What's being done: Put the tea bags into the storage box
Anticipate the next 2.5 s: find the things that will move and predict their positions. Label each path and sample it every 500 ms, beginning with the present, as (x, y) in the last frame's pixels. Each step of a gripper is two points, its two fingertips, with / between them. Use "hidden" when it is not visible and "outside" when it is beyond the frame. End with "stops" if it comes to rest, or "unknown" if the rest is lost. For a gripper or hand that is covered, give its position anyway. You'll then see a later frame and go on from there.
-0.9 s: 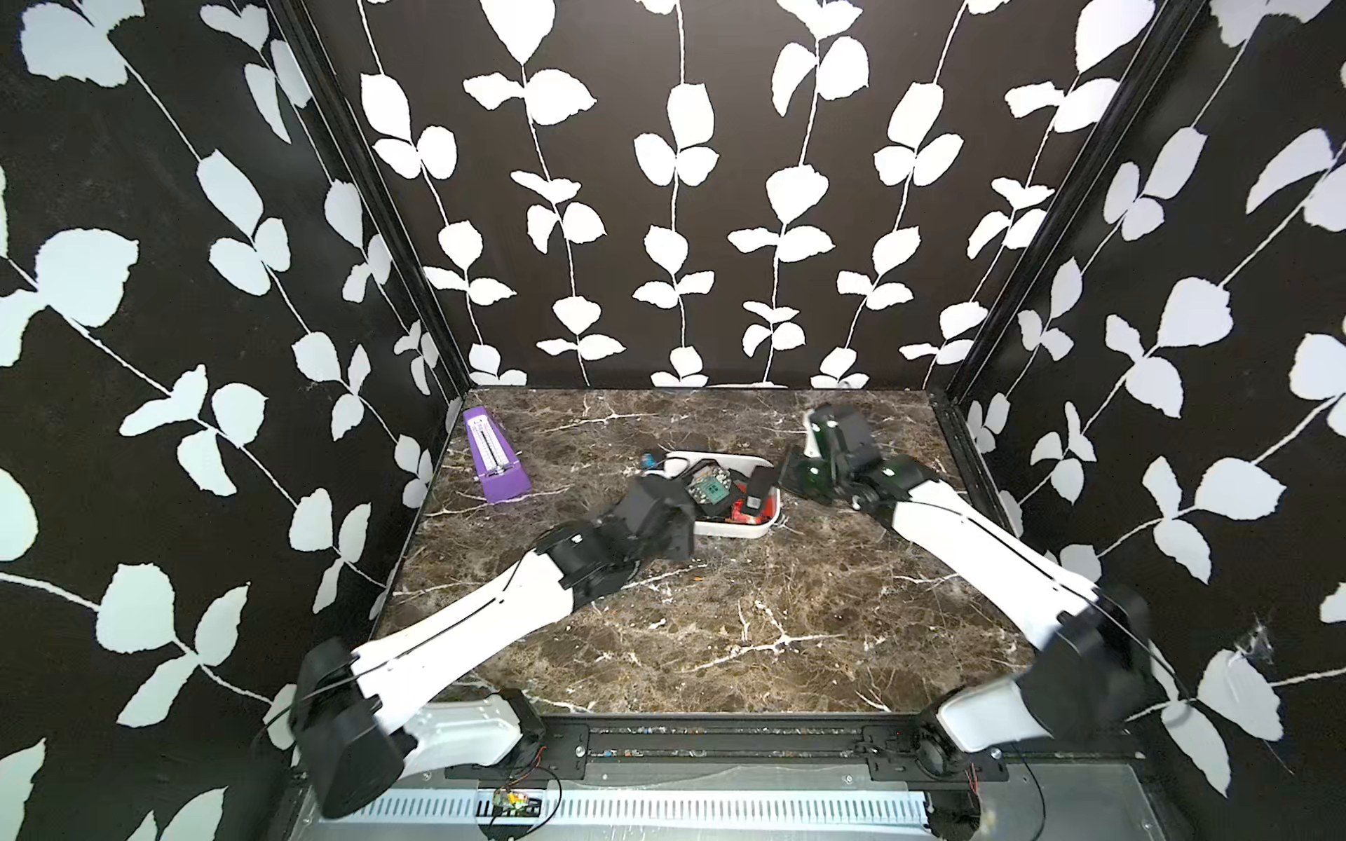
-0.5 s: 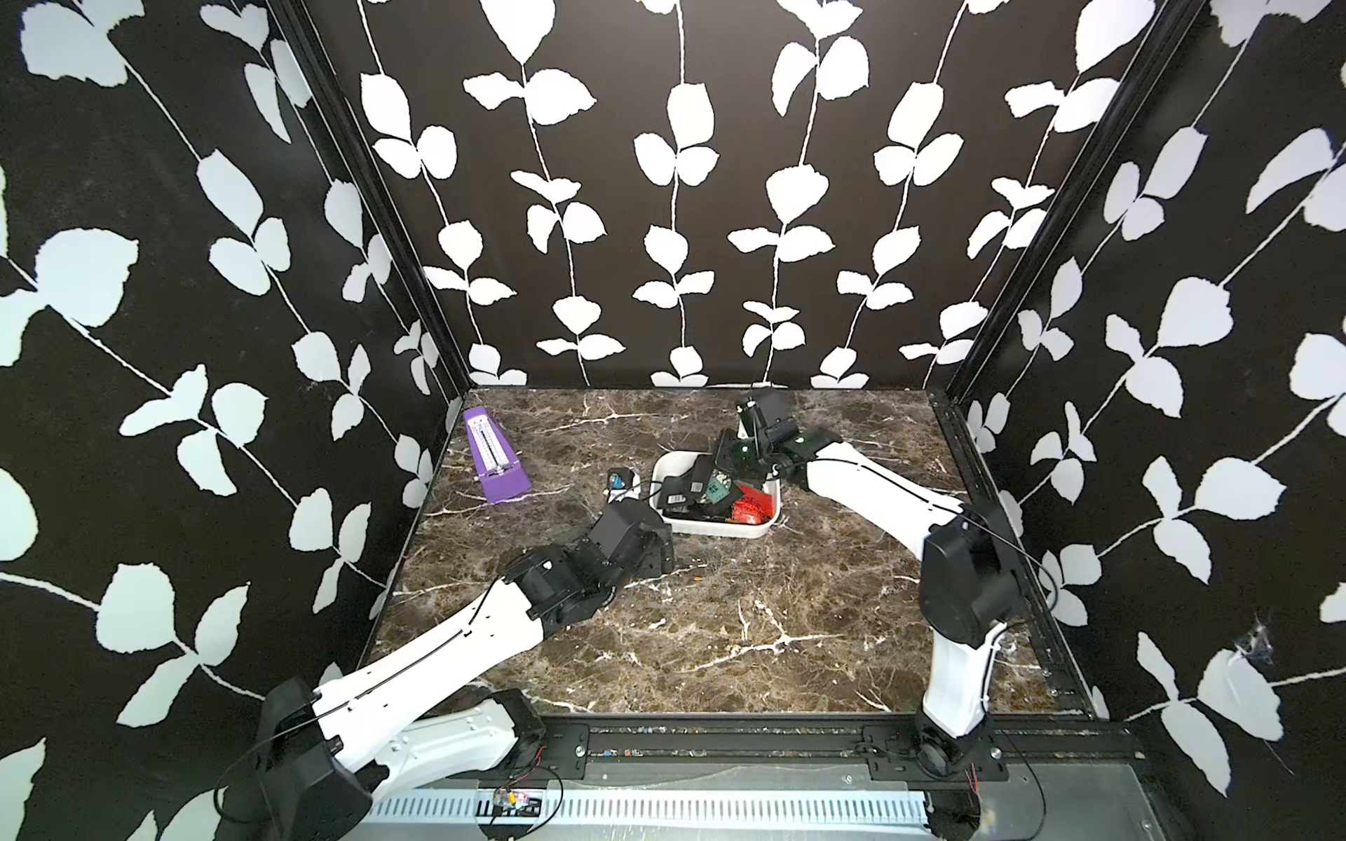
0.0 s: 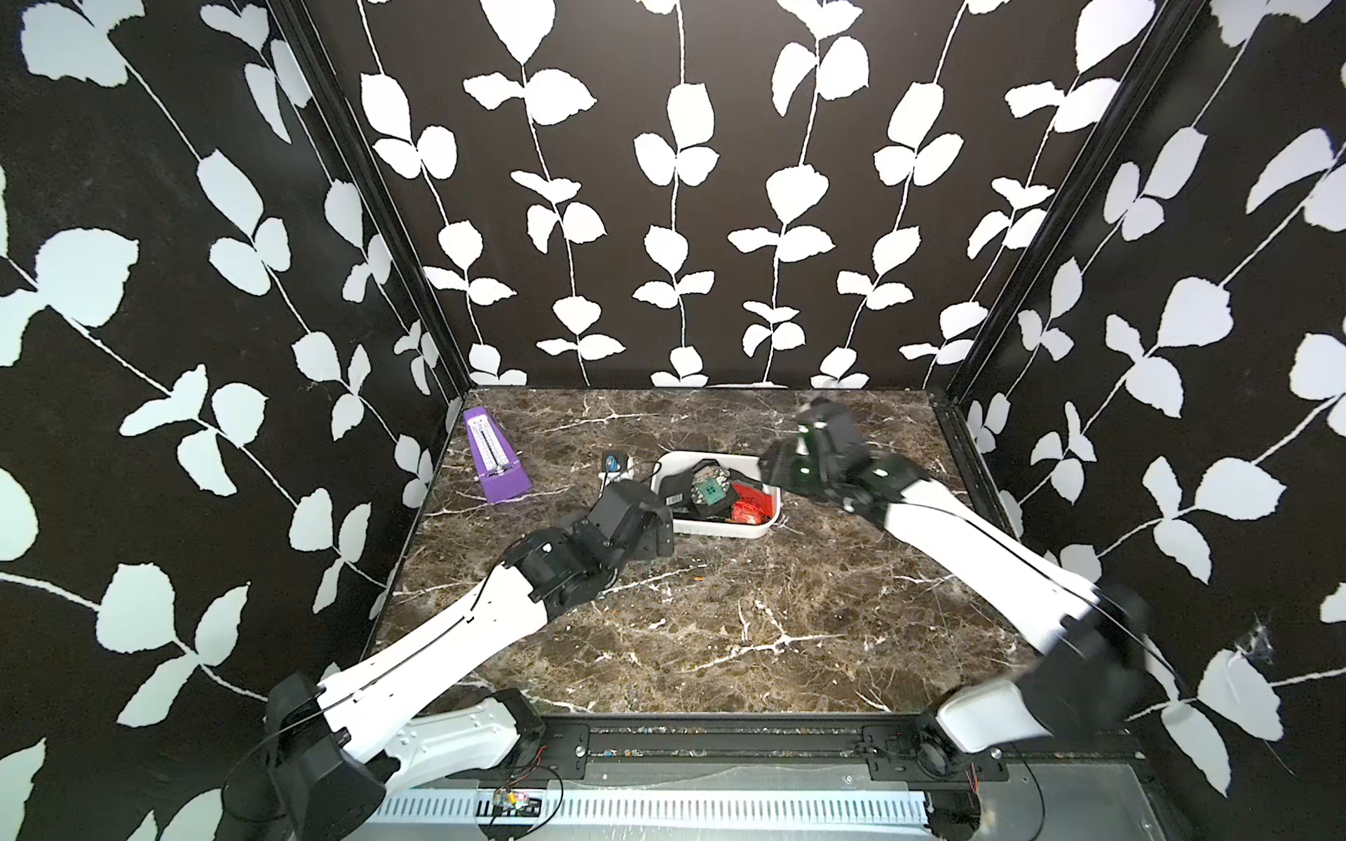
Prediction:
robot's left gripper: (606, 514)/(663, 513) (569, 470)/(624, 481) (516, 510)/(569, 513) (524, 504)/(575, 508) (528, 496)/(576, 501) (529, 493)/(577, 499)
robot's right gripper: (759, 461)/(786, 472) (868, 496)/(929, 506) (902, 513)/(961, 523) (883, 515)/(939, 521) (877, 507)/(929, 512) (870, 504)/(919, 507)

